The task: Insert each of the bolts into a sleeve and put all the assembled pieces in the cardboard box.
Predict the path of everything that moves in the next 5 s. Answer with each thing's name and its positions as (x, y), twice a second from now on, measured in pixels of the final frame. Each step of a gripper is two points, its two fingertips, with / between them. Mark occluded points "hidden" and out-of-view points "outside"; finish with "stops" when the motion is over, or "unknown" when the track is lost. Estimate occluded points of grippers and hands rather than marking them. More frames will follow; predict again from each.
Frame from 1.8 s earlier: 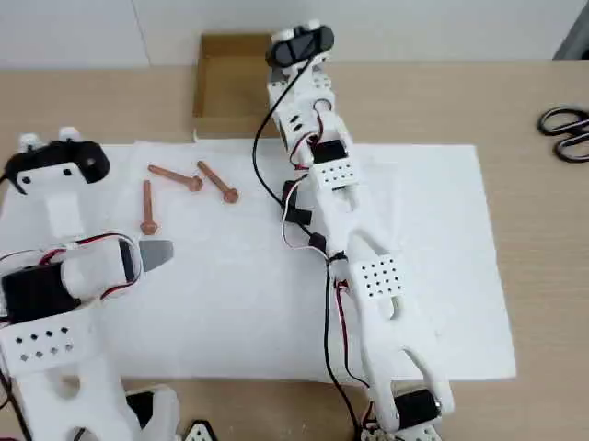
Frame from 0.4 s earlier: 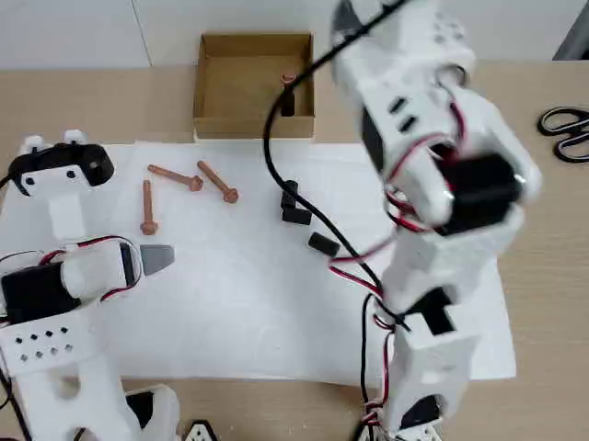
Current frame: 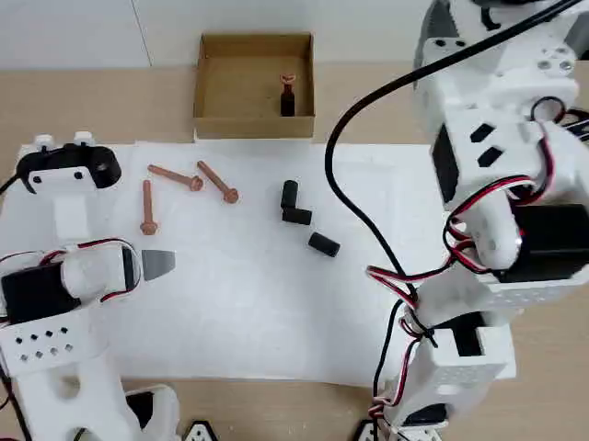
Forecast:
black sleeve: (324, 244) (324, 244) (324, 244) (324, 244) (324, 244) (324, 246) (324, 248) (324, 249) (332, 238) (353, 223) (368, 224)
left gripper: (175, 260)/(101, 262) (175, 260)/(101, 262) (175, 260)/(101, 262) (175, 258)/(100, 261) (175, 257)/(100, 260) (175, 256)/(99, 259) (175, 256)/(99, 259) (175, 256)/(99, 259) (175, 256)/(99, 259) (173, 246)/(101, 248) (169, 218)/(111, 221)
right gripper: (438, 2)/(575, 14) (419, 35)/(511, 32) (377, 171)/(442, 171) (347, 200)/(397, 194) (317, 229)/(352, 217) (308, 244)/(333, 231) (313, 248)/(331, 236) (314, 248)/(329, 239) (322, 237)/(337, 228) (343, 221)/(359, 212) (357, 222)/(375, 214)

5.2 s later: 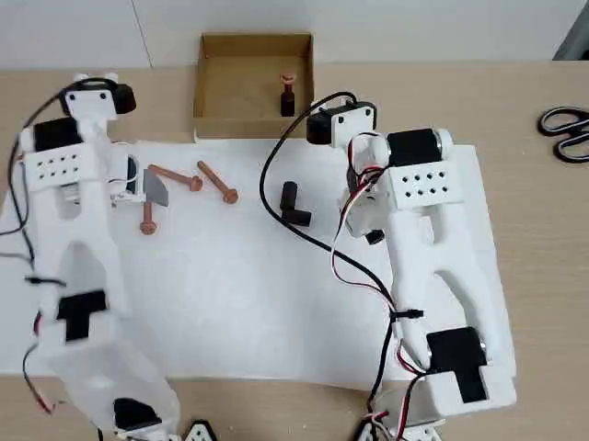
copper bolt: (148, 208) (146, 208) (142, 208) (139, 209) (129, 194) (122, 192) (117, 195) (113, 198) (114, 196) (103, 165) hidden
left gripper: (168, 204)/(117, 208) (165, 208)/(129, 212) (152, 210)/(133, 212) (147, 210)/(134, 212) (136, 196)/(124, 197) (129, 192)/(117, 193) (124, 191)/(111, 192) (121, 193)/(107, 193) (122, 196)/(107, 194) (119, 178)/(103, 174) (157, 208)/(147, 200)

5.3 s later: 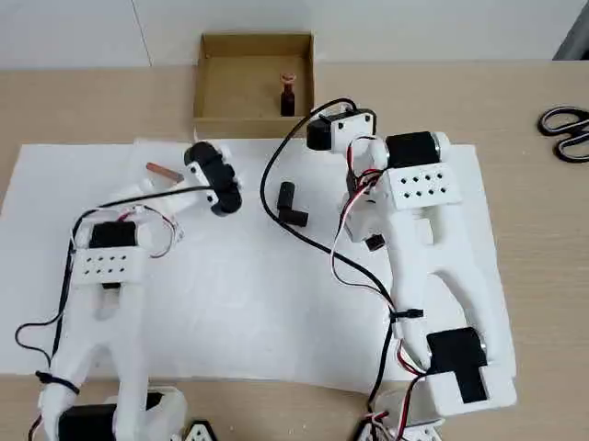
black sleeve: (370, 234) (377, 231) (384, 228) (391, 226) (398, 226) (405, 226) stops
left gripper: (180, 226)/(173, 215) (189, 234)/(184, 221) (197, 242)/(195, 228) (179, 235)/(161, 214) (162, 215)/(128, 195) (158, 179)/(111, 176) (171, 188)/(132, 193) (188, 209)/(163, 218) (204, 230)/(194, 243) stops
right gripper: (359, 232)/(376, 224) (366, 229)/(384, 221) (373, 226)/(391, 218) (380, 224)/(398, 217) (387, 223)/(405, 217) (395, 222)/(413, 218) stops

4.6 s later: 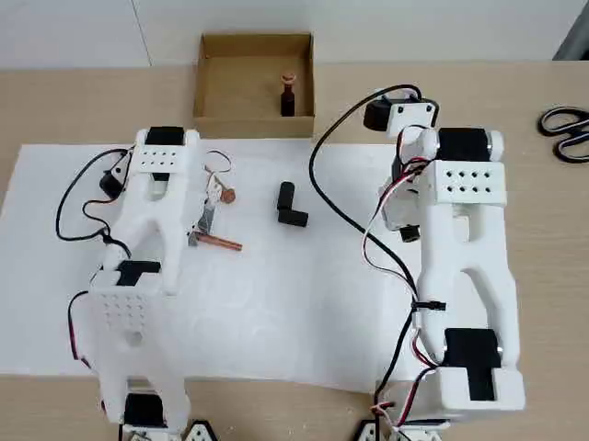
copper bolt: (212, 240) (212, 242) (198, 242) (185, 242) (186, 223) (197, 193) (242, 179) (295, 182) (315, 195) (321, 204) (328, 214)
black sleeve: (407, 226) (407, 226) (400, 212) (393, 198) (385, 208) (377, 234) hidden hidden hidden hidden hidden
left gripper: (202, 231)/(192, 245) (203, 231)/(196, 243) (196, 228)/(185, 237) (188, 225)/(174, 230) (192, 205)/(175, 210) (204, 173)/(186, 180) (248, 157)/(226, 164) (301, 161)/(277, 165) (324, 175)/(301, 175) (332, 185)/(309, 185) (340, 196)/(318, 194)
right gripper: (397, 222)/(415, 218) (397, 222)/(415, 218) (389, 212)/(409, 206) (382, 201)/(404, 194) (374, 210)/(397, 203) (365, 231)/(389, 226) (343, 245)/(368, 241) (322, 252)/(347, 247) stops

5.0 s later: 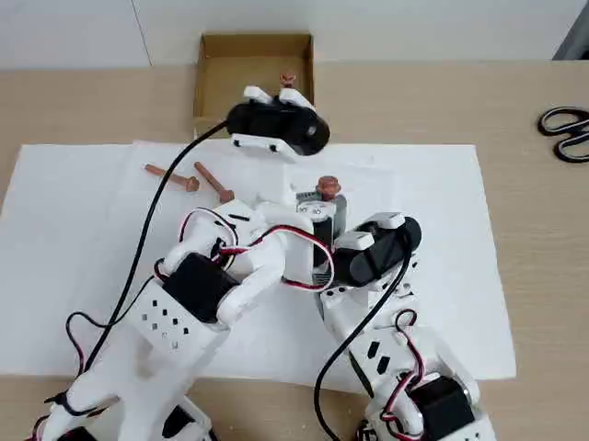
copper bolt: (328, 214) (328, 230) (329, 242) (330, 248) (332, 254) (333, 257) hidden (318, 104) hidden hidden hidden
black sleeve: hidden hidden hidden hidden hidden (342, 264) (335, 187) (320, 109) hidden hidden hidden
left gripper: (340, 196)/(318, 194) (339, 215)/(317, 213) (338, 229)/(316, 227) (325, 236)/(296, 232) (295, 242)/(248, 232) (224, 241)/(164, 235) (170, 240)/(109, 242) (164, 243)/(103, 246) (152, 242)/(90, 249) (144, 242)/(83, 251) (144, 242)/(83, 251)
right gripper: (319, 255)/(345, 248) (319, 255)/(345, 248) (318, 255)/(343, 248) (317, 255)/(343, 249) (317, 254)/(343, 248) (326, 258)/(352, 251) (322, 186)/(345, 179) (300, 105)/(320, 99) (278, 96)/(297, 89) (265, 93)/(283, 86) (263, 99)/(282, 93)

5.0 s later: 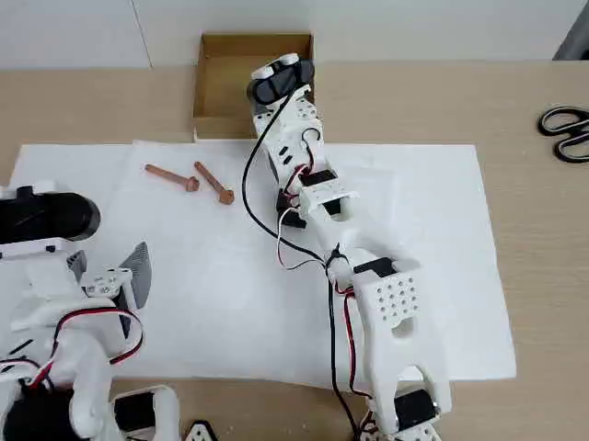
right gripper: (263, 99)/(282, 93) (267, 97)/(285, 91) (272, 81)/(292, 74) (271, 92)/(291, 85) (273, 96)/(294, 89) (273, 91)/(304, 81) (286, 76)/(322, 66) (309, 56)/(345, 46) (366, 68)/(406, 63) (369, 143)/(412, 140) (324, 208)/(355, 198)

